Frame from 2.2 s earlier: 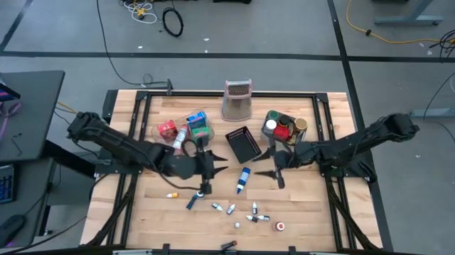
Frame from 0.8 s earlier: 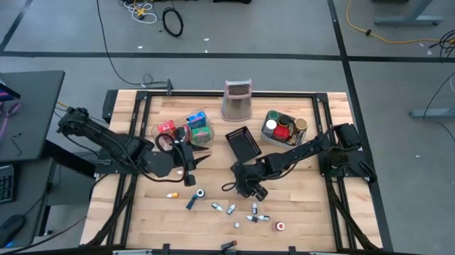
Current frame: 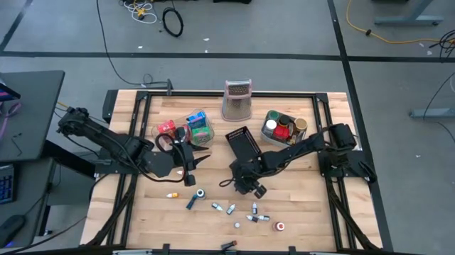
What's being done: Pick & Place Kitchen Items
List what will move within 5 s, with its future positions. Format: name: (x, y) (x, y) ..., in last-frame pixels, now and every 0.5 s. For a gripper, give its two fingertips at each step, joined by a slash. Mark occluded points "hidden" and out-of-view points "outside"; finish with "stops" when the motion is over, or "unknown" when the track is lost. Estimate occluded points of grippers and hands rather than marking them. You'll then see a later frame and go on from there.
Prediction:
blue glue bottle: hidden hidden (243, 144) (237, 135) (231, 134) (230, 131) (229, 132) (229, 133) (230, 134) stops
robot's right gripper: (242, 188)/(237, 182) (234, 169)/(232, 161) (239, 147)/(241, 139) (233, 136)/(238, 131) (227, 133)/(232, 129) (225, 130)/(231, 126) (224, 130)/(229, 126) (224, 130)/(230, 125) (222, 131)/(229, 124) (222, 129)/(229, 122) (222, 140)/(226, 129)

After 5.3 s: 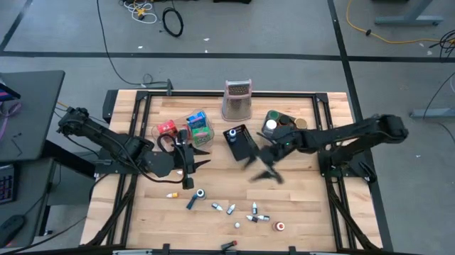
red glue bottle: (279, 227) (279, 227) (279, 227) (278, 226) (277, 226) (277, 225) (263, 182) (251, 139) (244, 132) (243, 129) (243, 126)
robot's right gripper: (249, 181)/(241, 170) (291, 210)/(278, 204) (297, 227)/(284, 220) (288, 236)/(275, 230) (280, 237)/(271, 232) (276, 235)/(270, 232) (254, 196)/(251, 189) (245, 131)/(247, 126) (234, 128)/(237, 125) (238, 123)/(242, 120) (237, 122)/(241, 119)

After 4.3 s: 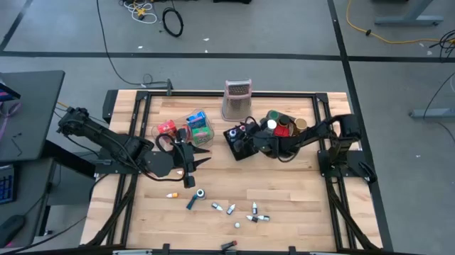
dark teal glue bottle: (200, 194) (200, 194) (200, 194) (200, 194) (200, 194) (200, 194) (200, 194) (200, 194) (201, 194) (201, 193) (206, 184)
robot's left gripper: (209, 151)/(211, 157) (209, 151)/(211, 157) (211, 154)/(212, 161) (209, 152)/(211, 158) (206, 166)/(208, 172) (204, 182)/(204, 188) (205, 190)/(203, 195) (204, 189)/(203, 195) (204, 189)/(203, 194) (204, 188)/(203, 193) (206, 181)/(206, 183)
robot's right gripper: (236, 125)/(240, 122) (237, 123)/(241, 120) (237, 121)/(242, 117) (235, 122)/(241, 116) (230, 131)/(234, 124) (229, 135)/(233, 127) stops

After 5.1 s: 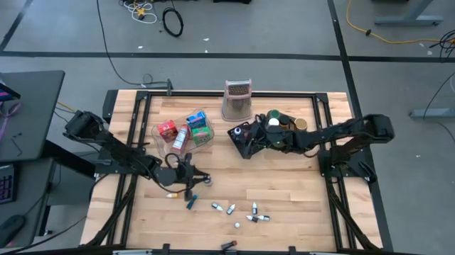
dark teal glue bottle: (208, 181) (229, 146) (238, 143) (239, 142) stops
robot's left gripper: (209, 176)/(209, 178) (228, 141)/(228, 144) (240, 135)/(241, 137) (240, 136)/(241, 139) (239, 136)/(240, 139) (239, 135)/(240, 138) (237, 131)/(241, 137) (239, 130)/(242, 137) (233, 150)/(234, 158) (196, 173)/(197, 180) (187, 173)/(188, 181)
robot's right gripper: (234, 134)/(238, 126) (261, 122)/(266, 114) (264, 133)/(268, 125) (264, 133)/(268, 125) (264, 133)/(268, 125) (264, 133)/(268, 125) (264, 133)/(268, 125) (264, 133)/(268, 125) (263, 138)/(266, 130) (262, 144)/(265, 135) (258, 147)/(260, 138)

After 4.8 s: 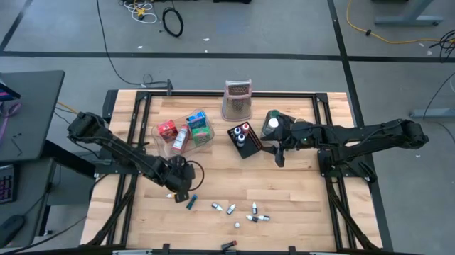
small red dropper bottle: hidden hidden hidden hidden hidden hidden hidden hidden hidden (210, 172) (220, 156)
robot's left gripper: (188, 177)/(190, 184) (188, 171)/(189, 181) (188, 168)/(190, 177) (182, 167)/(184, 176) (186, 169)/(187, 178) (185, 169)/(187, 178) (187, 172)/(187, 181) (185, 171)/(186, 181) (181, 172)/(181, 180) (195, 174)/(195, 178) (228, 154)/(228, 158)

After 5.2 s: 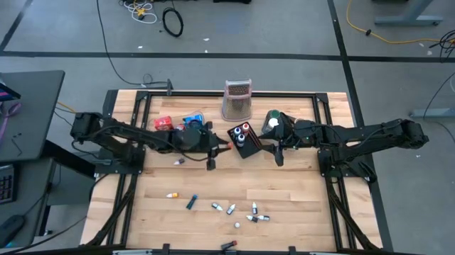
small red dropper bottle: (226, 146) (249, 152) (248, 152) stops
small dark dropper bottle: (264, 217) (264, 217) (264, 217) (264, 217) (264, 217) (264, 217) (264, 217) (264, 217) (263, 214) (261, 209) (260, 205)
robot's left gripper: (230, 145)/(230, 150) (248, 151)/(249, 155) (246, 145)/(247, 151) (244, 150)/(245, 157) (221, 150)/(222, 158) (209, 155)/(210, 162) (210, 152)/(210, 159) (209, 143)/(211, 150) stops
robot's right gripper: (257, 146)/(258, 137) (257, 146)/(258, 137) (258, 146)/(259, 138) (258, 146)/(259, 138) (251, 162)/(248, 153) (246, 177)/(241, 168) (259, 208)/(254, 198) (266, 222)/(264, 212) (263, 223)/(263, 214) (261, 217)/(261, 212) (261, 202)/(261, 198)

